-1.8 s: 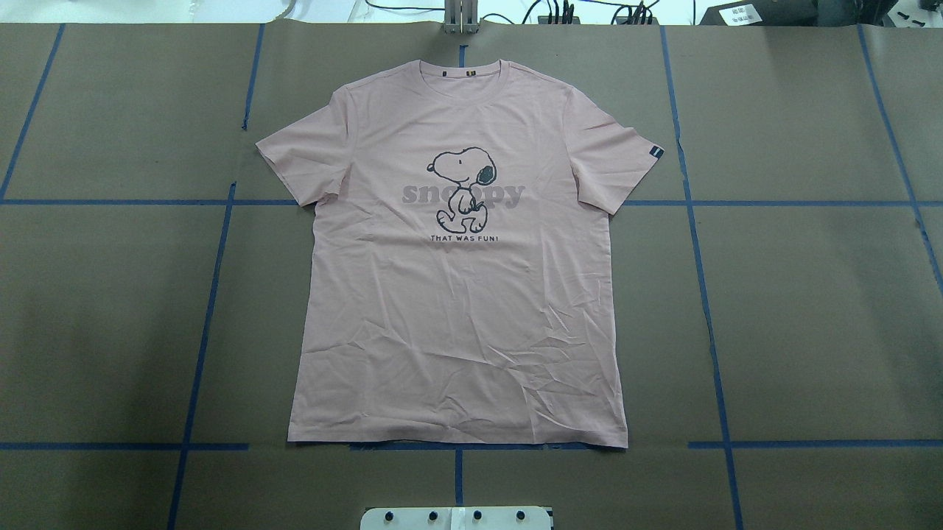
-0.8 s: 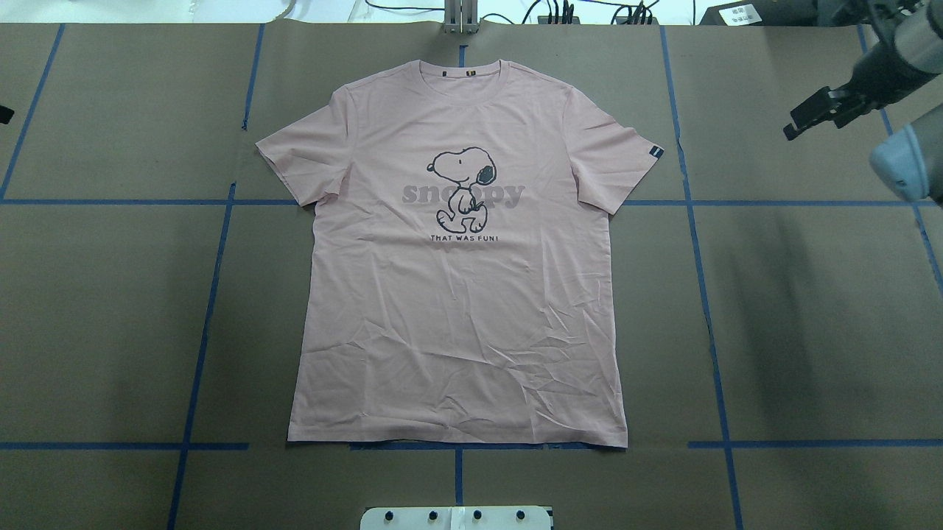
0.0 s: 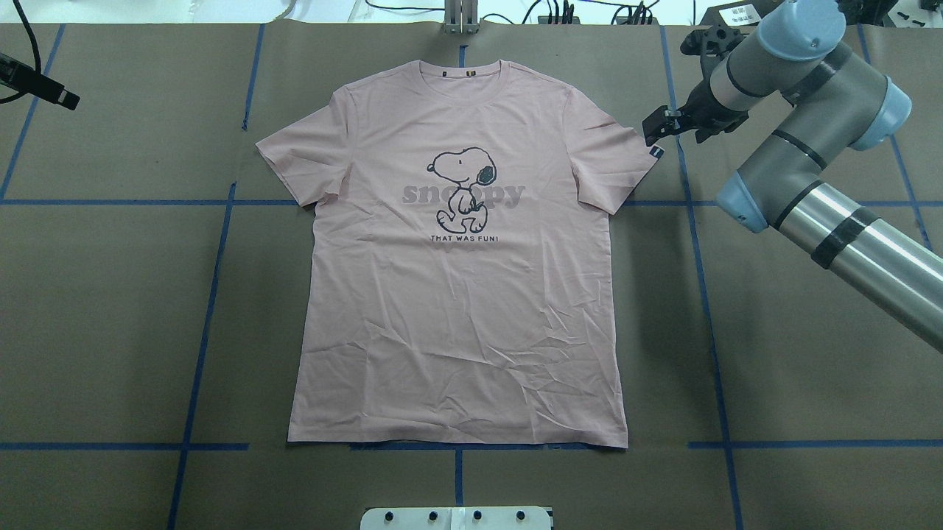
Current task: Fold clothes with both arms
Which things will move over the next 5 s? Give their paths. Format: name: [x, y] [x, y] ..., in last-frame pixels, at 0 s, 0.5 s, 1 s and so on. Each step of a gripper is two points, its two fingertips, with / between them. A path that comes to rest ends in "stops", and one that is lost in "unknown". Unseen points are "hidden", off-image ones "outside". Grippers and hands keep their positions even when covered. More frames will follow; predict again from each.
robot's left gripper: [28, 82]/[74, 103] [29, 79]/[75, 101] [29, 77]/[75, 99] [28, 77]/[74, 99] [26, 77]/[73, 99] [25, 77]/[71, 99] [23, 78]/[70, 100] [23, 79]/[69, 101] [23, 79]/[69, 100] [26, 77]/[73, 97] [122, 91]/[175, 95]
robot's right gripper: [647, 143]/[693, 139] [636, 142]/[682, 139] [637, 149]/[681, 145] [643, 153]/[669, 151] [651, 152]/[652, 151] [625, 130]/[626, 130] [567, 138]/[568, 138] [532, 130]/[533, 130] [510, 123]/[513, 123] [489, 126]/[527, 121] [518, 131]/[572, 132]

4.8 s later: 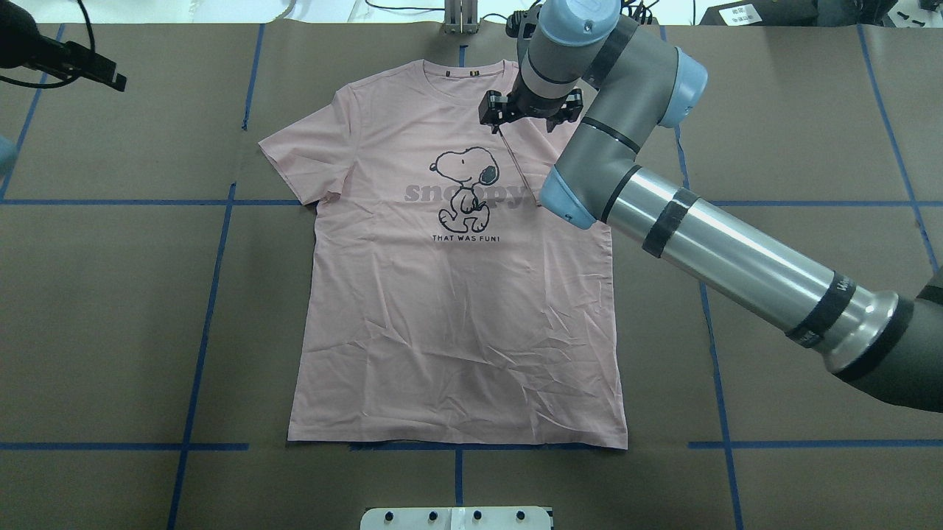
robot's left gripper: [74, 76]/[127, 86] [194, 119]/[246, 117] [239, 142]/[287, 140] [248, 141]/[291, 140] [251, 141]/[290, 140] [271, 141]/[276, 141] [294, 131]/[295, 131] [366, 129]/[368, 129] [402, 118]/[404, 117] [398, 123]/[427, 115] [362, 155]/[412, 143]
robot's right gripper: [497, 130]/[548, 128] [586, 134]/[642, 135] [632, 126]/[688, 128] [633, 127]/[689, 129] [633, 126]/[689, 129] [633, 128]/[689, 130] [636, 131]/[692, 133] [640, 135]/[696, 138] [642, 139]/[698, 141] [641, 142]/[697, 144] [651, 176]/[708, 181]

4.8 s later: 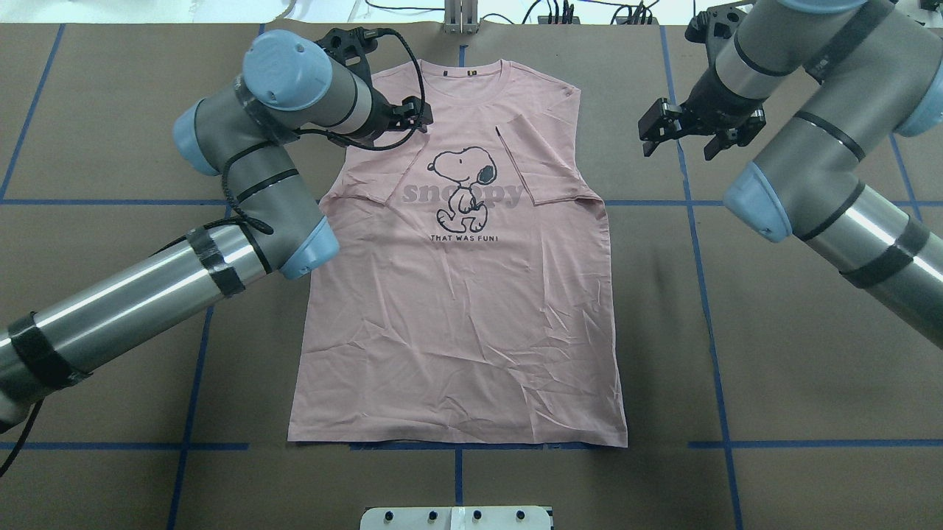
robot's left gripper: [374, 138]/[423, 126] [329, 206]/[384, 197] [287, 251]/[346, 244] [286, 252]/[345, 246] [289, 252]/[349, 245] [291, 253]/[350, 246] [291, 252]/[351, 246] [292, 252]/[352, 246] [301, 301]/[358, 286] [295, 392]/[350, 369] [279, 428]/[334, 404]
robot's right gripper: [647, 154]/[702, 157] [645, 239]/[700, 248] [597, 356]/[652, 366] [591, 403]/[647, 410] [593, 418]/[650, 424] [595, 427]/[649, 432] [608, 436]/[629, 438] [616, 441]/[617, 441] [610, 437]/[612, 438] [606, 431]/[607, 431] [605, 430]/[606, 430]

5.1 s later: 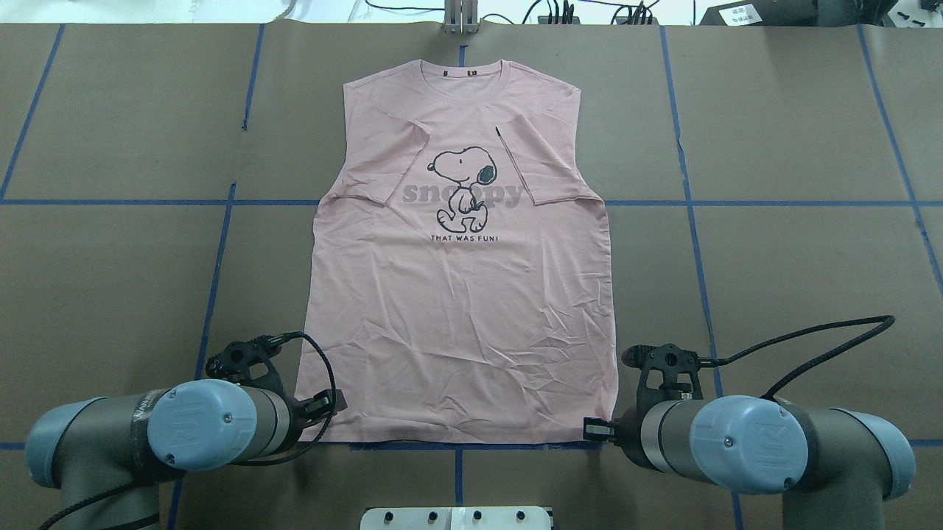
pink Snoopy T-shirt: [460, 264] [460, 264] [460, 264] [458, 270] [456, 278] [454, 300] [452, 322] [447, 291] [443, 252] [436, 238] [432, 231]
robot's left gripper: [277, 432]/[332, 407] [277, 436]/[328, 413] [293, 430]/[316, 419] [304, 425]/[306, 425] [299, 452]/[301, 452] outside [284, 502]/[286, 501] [270, 369]/[272, 369] [277, 242]/[278, 242] [273, 174]/[274, 173] [269, 166]/[270, 165]
robot's right gripper: [605, 430]/[606, 430] [605, 430]/[606, 430] [605, 428]/[607, 428] [607, 428]/[608, 428] [630, 434]/[631, 434] [665, 499]/[666, 499] [662, 478]/[664, 478] [603, 306]/[604, 306] [583, 170]/[584, 170] [570, 144]/[570, 144] [574, 139]/[575, 139]

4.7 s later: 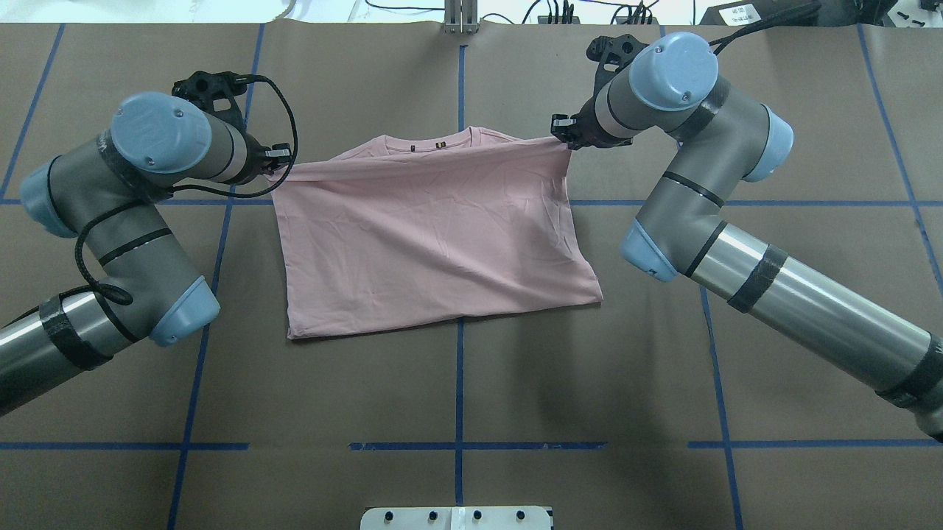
robot's left gripper: [268, 168]/[269, 168] [272, 164]/[274, 164] [278, 163]/[280, 162] [280, 162]/[282, 162] [283, 161]/[284, 160] [264, 163]/[302, 155] [269, 157]/[321, 145] [281, 166]/[332, 151] [288, 170]/[340, 155] stops
robot's right gripper: [572, 144]/[573, 144] [567, 132]/[568, 133] [566, 119]/[567, 119] [565, 120]/[566, 120] [559, 133]/[562, 134] [551, 142]/[583, 146] [561, 169]/[611, 181] [574, 230]/[626, 240] [562, 268]/[614, 275] [560, 284]/[610, 289] [572, 291]/[607, 294]

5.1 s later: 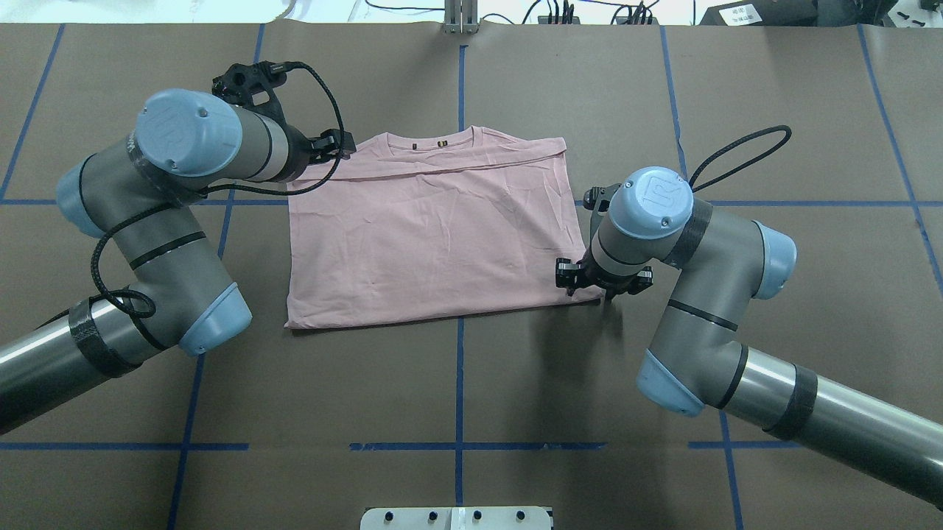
pink Snoopy T-shirt: [439, 230] [439, 231] [440, 232] [448, 238] [510, 303] [542, 352] stops
robot's left gripper: [293, 169]/[345, 153] [292, 169]/[344, 153] [293, 169]/[345, 153] [294, 168]/[346, 153] [293, 170]/[345, 155] [302, 181]/[354, 166] [326, 256]/[380, 235] [345, 372]/[396, 342] [342, 394]/[390, 363] [343, 393]/[387, 365] [356, 382]/[374, 370]
robot's right gripper: [572, 292]/[608, 295] [572, 293]/[600, 295] [582, 292]/[584, 292] [600, 309]/[601, 309] [656, 419]/[658, 419] [665, 498]/[683, 501] [608, 433]/[668, 448] [592, 344]/[654, 364] [582, 322]/[643, 343] stops

